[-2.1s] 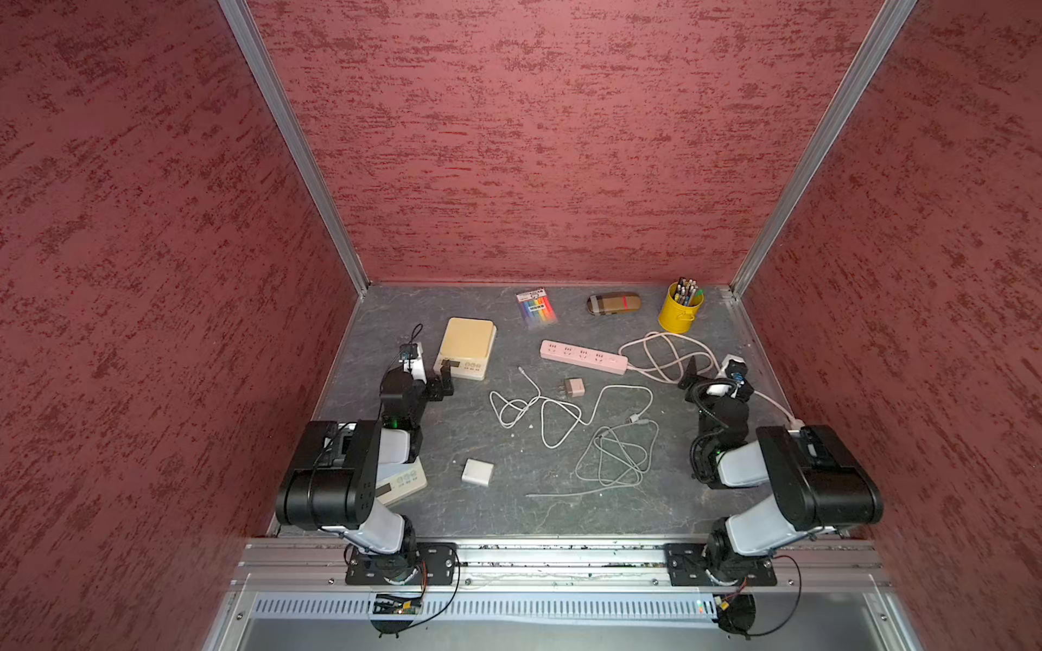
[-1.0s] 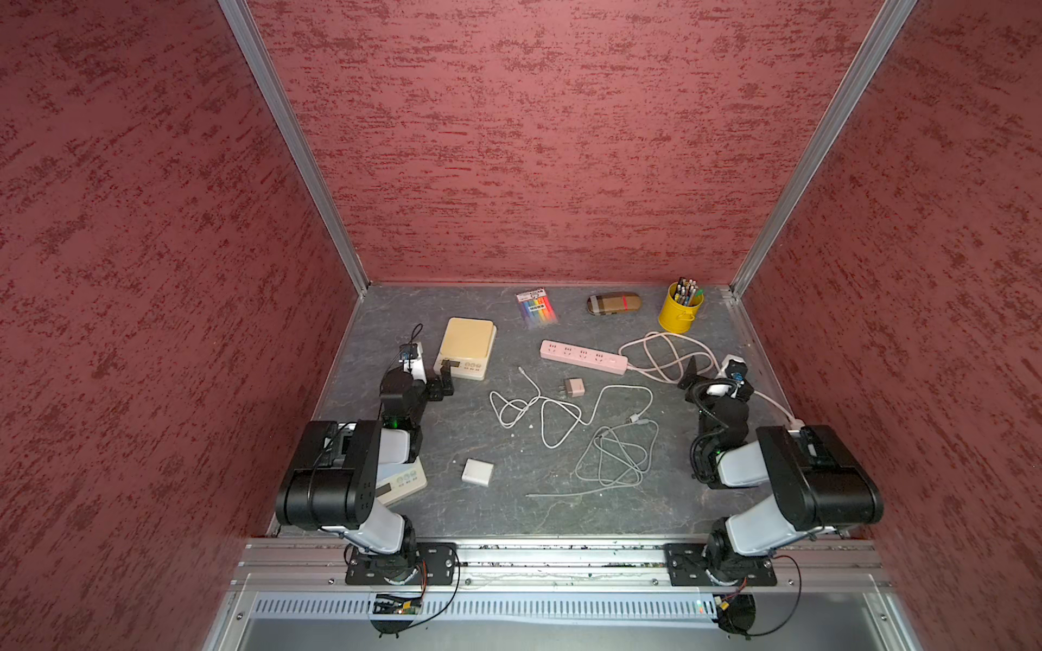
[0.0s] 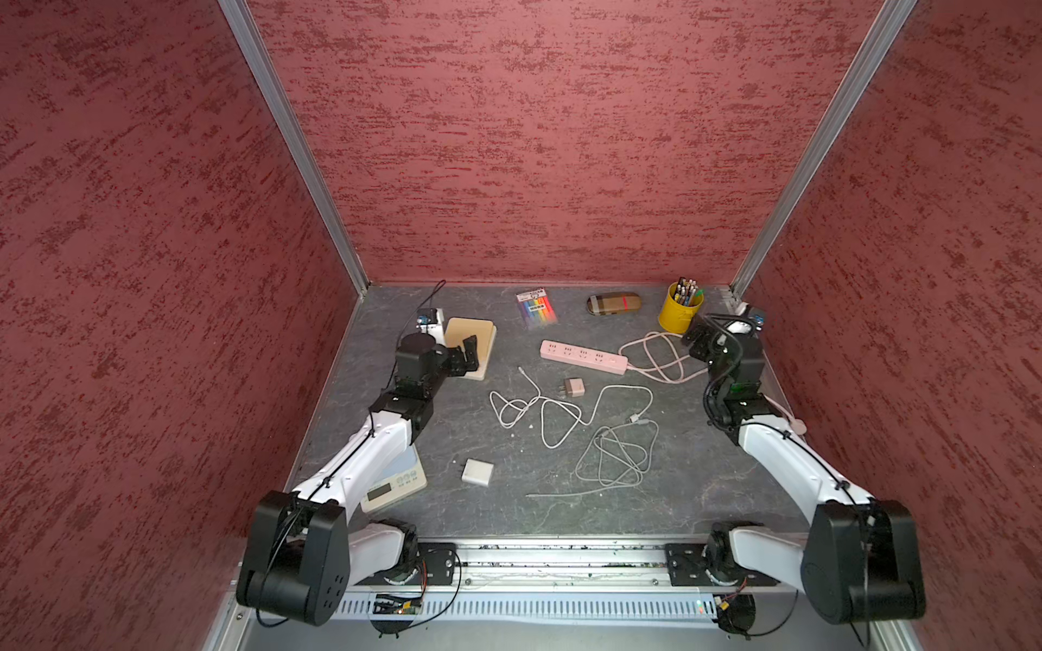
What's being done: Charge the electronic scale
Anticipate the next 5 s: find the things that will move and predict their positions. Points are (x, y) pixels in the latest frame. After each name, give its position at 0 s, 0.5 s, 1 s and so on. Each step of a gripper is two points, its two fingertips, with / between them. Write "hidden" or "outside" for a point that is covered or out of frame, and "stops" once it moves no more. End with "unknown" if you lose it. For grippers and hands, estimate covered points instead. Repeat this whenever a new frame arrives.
robot's left gripper: (435, 340)/(473, 338) (541, 365)/(569, 386) (559, 379)/(576, 395) (563, 381)/(576, 395) (568, 382)/(576, 392) (561, 372)/(570, 381) (571, 369)/(579, 379) (572, 373)/(583, 388) (534, 329)/(552, 334) (527, 352)/(545, 353) (522, 370)/(541, 370)
robot's right gripper: (694, 316)/(732, 331) (626, 353)/(655, 361) (622, 376)/(647, 384) (616, 377)/(635, 385) (615, 373)/(634, 383) (598, 362)/(611, 375) (581, 364)/(591, 373) (577, 369)/(581, 372) (594, 319)/(601, 317) (594, 326)/(601, 323) (582, 347)/(588, 343)

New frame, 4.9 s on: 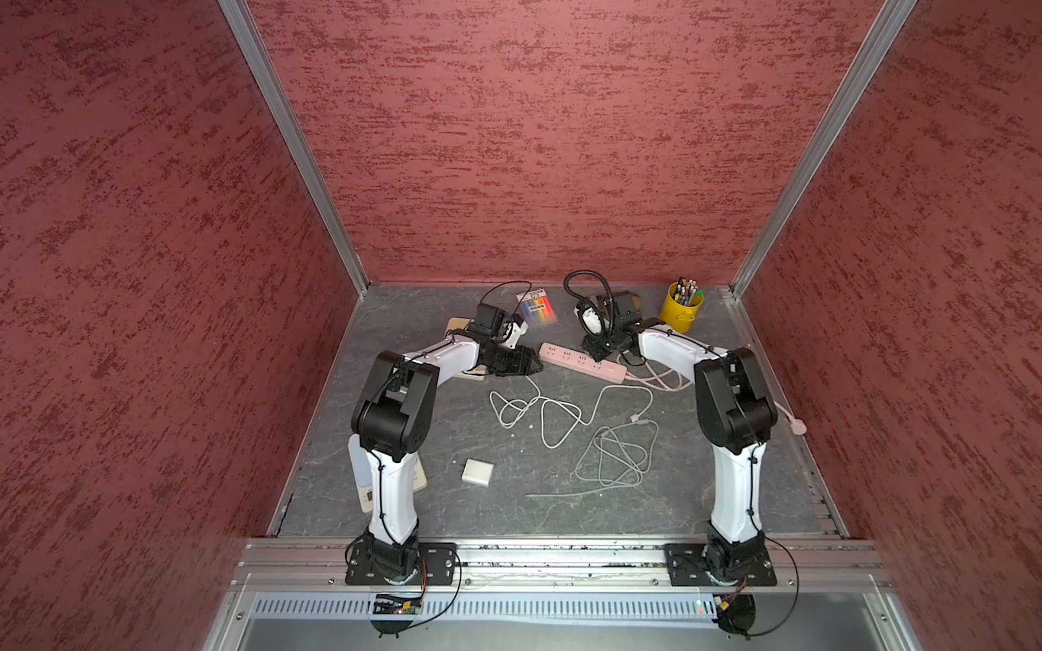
robot's left gripper: (523, 368)/(542, 368) (522, 368)/(541, 369) (522, 364)/(539, 362) (520, 367)/(538, 365) (519, 368)/(536, 365) (517, 368)/(535, 365) (517, 370)/(534, 367) (517, 369)/(533, 366) (511, 365)/(528, 362) (496, 359)/(515, 358) (535, 386)/(553, 393)
robot's right gripper: (583, 346)/(589, 341) (574, 357)/(579, 351) (571, 364)/(574, 357) (561, 361)/(564, 353) (553, 356)/(555, 349) (553, 358)/(555, 351) (555, 360)/(557, 353) (558, 367)/(561, 360) (558, 367)/(565, 355) (561, 326)/(580, 313) (602, 390)/(623, 388)

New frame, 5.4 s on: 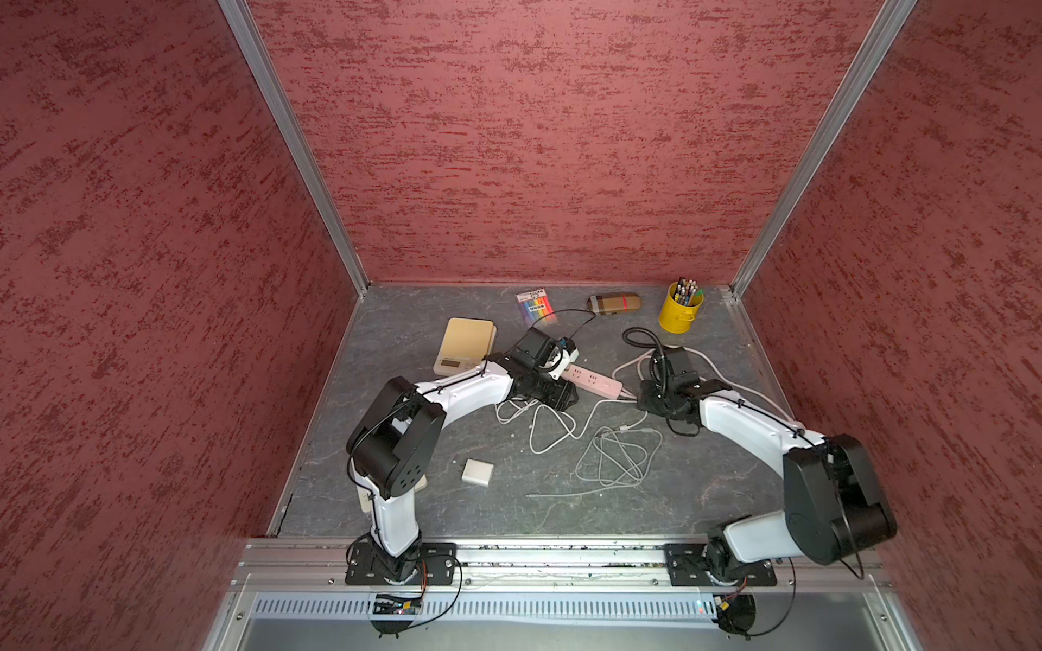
thin white charging cable: (614, 461) (614, 461) (614, 461) (610, 458) (605, 448) stops
robot's left gripper: (559, 391)/(577, 400) (563, 395)/(580, 405) (592, 426)/(601, 439) (598, 432)/(598, 433) (573, 384)/(574, 385) (576, 376)/(577, 377) (578, 375)/(579, 376) (571, 371)/(582, 391) (549, 355)/(561, 365) (538, 340)/(550, 341) (541, 346)/(549, 346)
robot's right gripper: (637, 397)/(656, 402) (632, 408)/(647, 412) (636, 405)/(651, 410) (637, 405)/(652, 411) (638, 359)/(649, 366) (593, 350)/(602, 362) (582, 358)/(590, 370) (583, 366)/(584, 367) (583, 354)/(585, 354) (582, 327)/(583, 328) (593, 375)/(595, 376)

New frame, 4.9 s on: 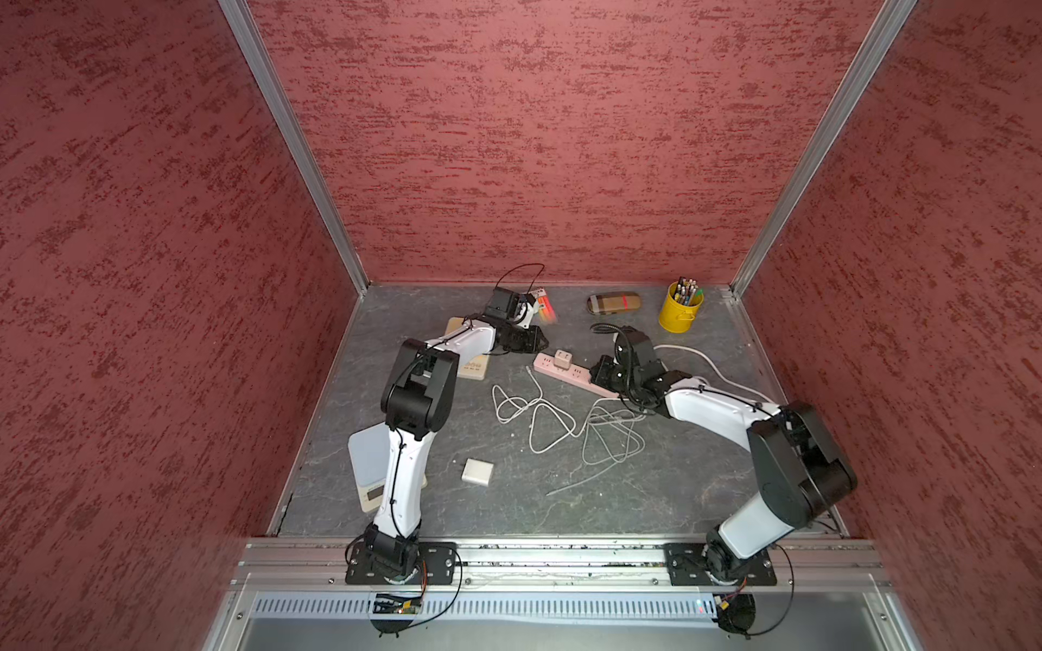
small pink charger plug: (563, 358) (563, 359) (563, 360) (563, 364) (562, 374) (562, 384) hidden hidden hidden hidden hidden
robot's left gripper: (539, 344)/(548, 344) (538, 359)/(546, 360) (532, 380)/(540, 380) (542, 340)/(550, 339) (544, 363)/(551, 362) (541, 380)/(548, 379) stops
robot's right gripper: (591, 370)/(593, 371) (596, 378)/(598, 379) (588, 369)/(589, 370) (584, 371)/(586, 372) (584, 373)/(586, 374) (576, 364)/(578, 364) (565, 366)/(567, 367) stops

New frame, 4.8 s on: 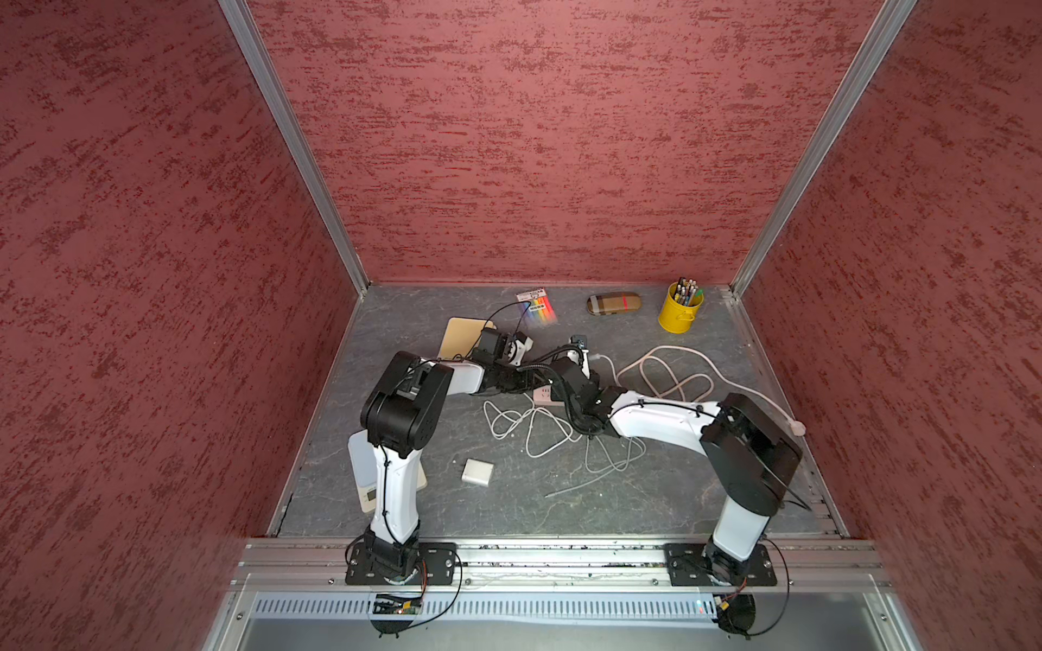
robot's left gripper: (542, 384)/(549, 382) (542, 383)/(548, 382) (542, 382)/(548, 381) (543, 383)/(548, 381) (543, 383)/(548, 382) (542, 383)/(548, 382) (536, 383)/(547, 381) (527, 400)/(537, 399) (541, 396)/(549, 395) (535, 380)/(548, 381) (556, 455)/(568, 471)
robot's right gripper: (569, 371)/(571, 371) (566, 374)/(568, 374) (565, 375)/(567, 375) (559, 380)/(576, 380) (549, 377)/(574, 379) (557, 374)/(573, 376) (548, 378)/(566, 380) (544, 378)/(560, 376) (554, 372)/(569, 369) (588, 391)/(607, 384) (622, 369)/(646, 368)

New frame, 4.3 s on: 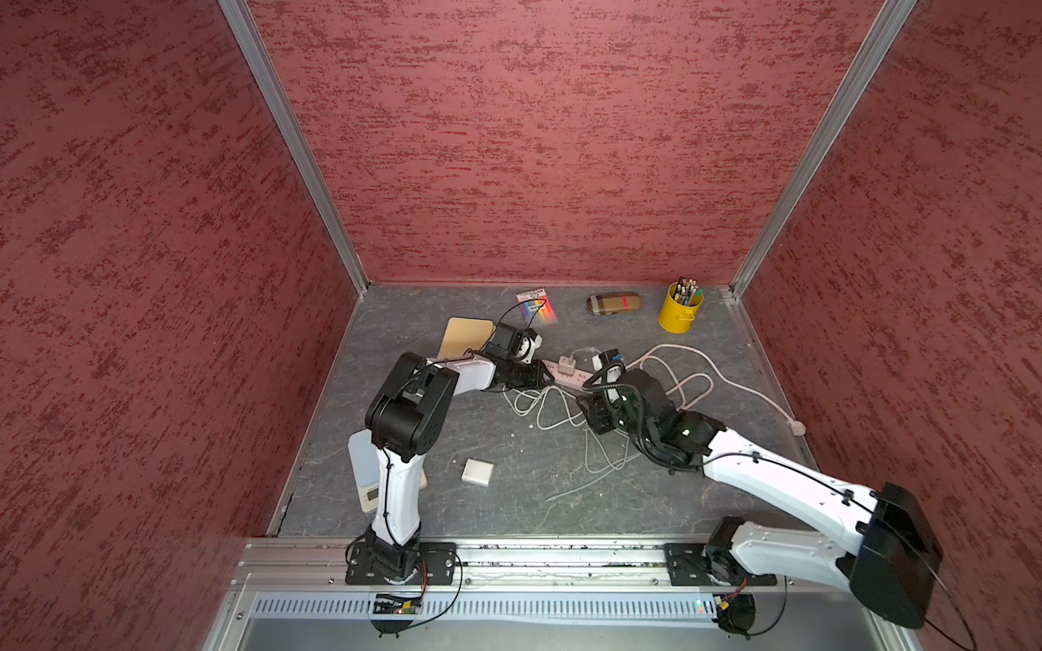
robot's left gripper: (544, 381)/(553, 380) (551, 411)/(565, 422) (547, 483)/(560, 501) (553, 492)/(554, 492) (543, 423)/(543, 424) (542, 419)/(542, 419) (540, 417)/(541, 417) (540, 416)/(541, 416) (516, 382)/(527, 387) (529, 377)/(537, 379) (532, 379)/(532, 379)
robot's right gripper: (577, 399)/(593, 393) (604, 374)/(627, 370) (650, 373)/(674, 375) (651, 372)/(668, 373) (625, 366)/(644, 358) (575, 400)/(588, 375) (549, 408)/(555, 383) (544, 416)/(545, 405) (547, 392)/(548, 390) stops

